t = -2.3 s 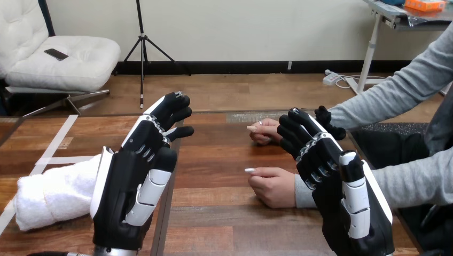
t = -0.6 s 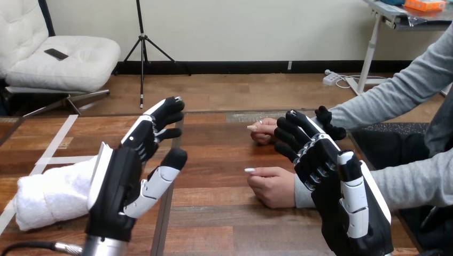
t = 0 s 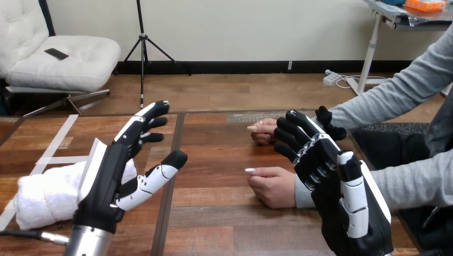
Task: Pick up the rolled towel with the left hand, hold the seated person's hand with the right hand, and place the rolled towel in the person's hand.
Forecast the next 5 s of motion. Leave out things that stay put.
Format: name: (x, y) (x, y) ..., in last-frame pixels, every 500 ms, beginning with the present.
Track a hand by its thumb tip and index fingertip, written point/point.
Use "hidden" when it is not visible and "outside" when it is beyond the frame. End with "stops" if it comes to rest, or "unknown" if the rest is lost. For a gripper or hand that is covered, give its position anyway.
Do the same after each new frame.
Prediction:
left robot hand: (183, 153)/(168, 103) (178, 151)/(157, 102) (171, 147)/(147, 98) (168, 144)/(143, 97) (167, 144)/(142, 99) (166, 147)/(142, 104) (163, 147)/(137, 105) (159, 147)/(134, 105) (157, 153)/(131, 109) (155, 160)/(127, 113) (152, 166)/(122, 117)

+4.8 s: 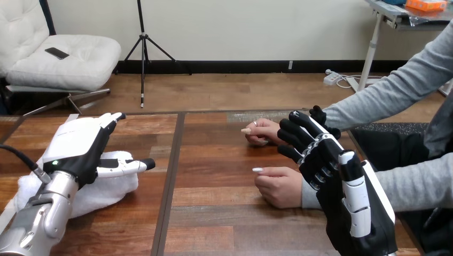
left robot hand: (154, 163)/(125, 115) (149, 169)/(117, 119) (146, 174)/(113, 123) (144, 179)/(112, 127) (143, 183)/(112, 132) (142, 185)/(113, 136) (138, 187)/(113, 139) (133, 196)/(108, 149) (130, 198)/(104, 154) (128, 200)/(101, 156) (118, 204)/(97, 157)

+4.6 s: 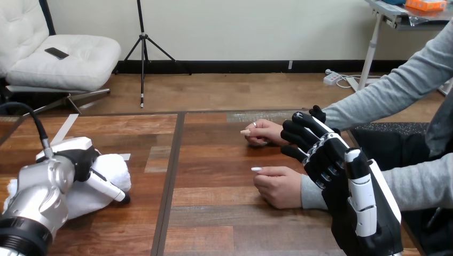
rolled white towel: (67, 192) (67, 192) (67, 192) (67, 192) (67, 192) (71, 191) (80, 188) (89, 187) (102, 180) (121, 170) (134, 166)
left robot hand: (128, 200)/(101, 157) (115, 205)/(96, 156) (110, 207)/(95, 156) (109, 206)/(94, 155) (107, 205)/(94, 154) (113, 201)/(99, 150) (122, 195)/(106, 144) (132, 190)/(111, 139) (145, 177)/(117, 127) (162, 167)/(131, 115) (175, 161)/(139, 109)
right robot hand: (353, 151)/(295, 114) (354, 150)/(296, 113) (355, 150)/(298, 112) (357, 149)/(299, 111) (358, 149)/(301, 111) (359, 148)/(301, 110) (359, 148)/(301, 110) (359, 148)/(301, 110) (358, 147)/(300, 110) (355, 146)/(299, 108) (336, 151)/(288, 113)

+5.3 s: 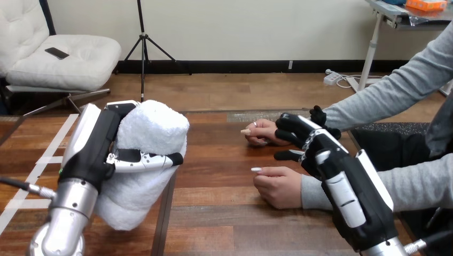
rolled white towel: (141, 164) (147, 168) (149, 173) (148, 176) (150, 178) (150, 178) (152, 176) (154, 174) (155, 171) (155, 168) (153, 165)
left robot hand: (182, 158)/(143, 106) (187, 161)/(143, 109) (189, 163)/(144, 112) (189, 167)/(144, 116) (191, 169)/(146, 118) (192, 169)/(146, 118) (193, 167)/(148, 115) (194, 166)/(149, 113) (195, 164)/(148, 111) (194, 161)/(145, 108) (193, 159)/(142, 105)
right robot hand: (321, 155)/(280, 117) (311, 158)/(278, 120) (311, 162)/(280, 113) (310, 158)/(283, 109) (303, 163)/(283, 117) (300, 169)/(287, 123) (298, 173)/(291, 128) (299, 174)/(294, 131) (300, 174)/(297, 129) (302, 178)/(299, 132) (304, 184)/(301, 136)

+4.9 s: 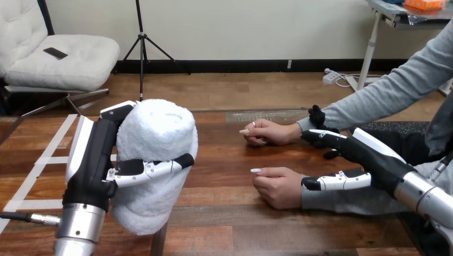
rolled white towel: (154, 165) (152, 165) (151, 165) (150, 165) (150, 164) (149, 163) (149, 163) (149, 163) (146, 161) (142, 161) (142, 163)
left robot hand: (193, 159)/(142, 105) (192, 159)/(141, 105) (191, 159)/(139, 104) (190, 159)/(138, 104) (190, 158)/(137, 103) (190, 158)/(136, 102) (190, 158)/(136, 102) (189, 157)/(135, 101) (186, 155)/(131, 99) (182, 155)/(125, 99) (182, 156)/(126, 101)
right robot hand: (303, 182)/(301, 135) (306, 189)/(303, 141) (309, 196)/(305, 146) (312, 201)/(307, 151) (315, 206)/(308, 157) (317, 210)/(309, 162) (321, 213)/(310, 164) (325, 214)/(311, 164) (328, 213)/(314, 164) (331, 214)/(317, 165) (333, 216)/(320, 167)
human hand (nearer) on the right: (251, 170)/(256, 182) (251, 171)/(256, 182) (252, 172)/(257, 182) (252, 172)/(257, 182) (252, 171)/(257, 182) (252, 171)/(257, 182) (250, 172)/(256, 182) (246, 174)/(253, 184) (243, 177)/(251, 187) stops

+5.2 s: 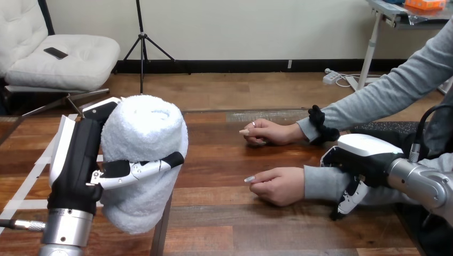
rolled white towel: (143, 163) (143, 164) (143, 165) (143, 165) (143, 165) (144, 165) (144, 165) (144, 164) (144, 163) (146, 152) (149, 141)
left robot hand: (183, 157)/(127, 101) (183, 158)/(127, 102) (183, 159)/(127, 103) (183, 159)/(127, 103) (183, 159)/(127, 103) (183, 159)/(127, 103) (183, 159)/(127, 103) (184, 158)/(127, 102) (184, 157)/(127, 101) (184, 146)/(126, 94) (186, 133)/(129, 83)
right robot hand: (333, 216)/(321, 167) (330, 213)/(319, 166) (324, 201)/(319, 165) (323, 200)/(319, 165) (322, 199)/(318, 164) (322, 197)/(318, 162) (321, 194)/(318, 159) (319, 190)/(318, 154) (317, 185)/(318, 149) stops
human hand (nearer) on the right: (245, 180)/(253, 189) (243, 182)/(251, 190) (241, 182)/(251, 190) (241, 180)/(251, 188) (242, 176)/(250, 184) (242, 171)/(250, 180) (242, 165)/(249, 174) (242, 156)/(247, 166) (242, 147)/(245, 158) (242, 143)/(243, 153) (241, 144)/(238, 154)

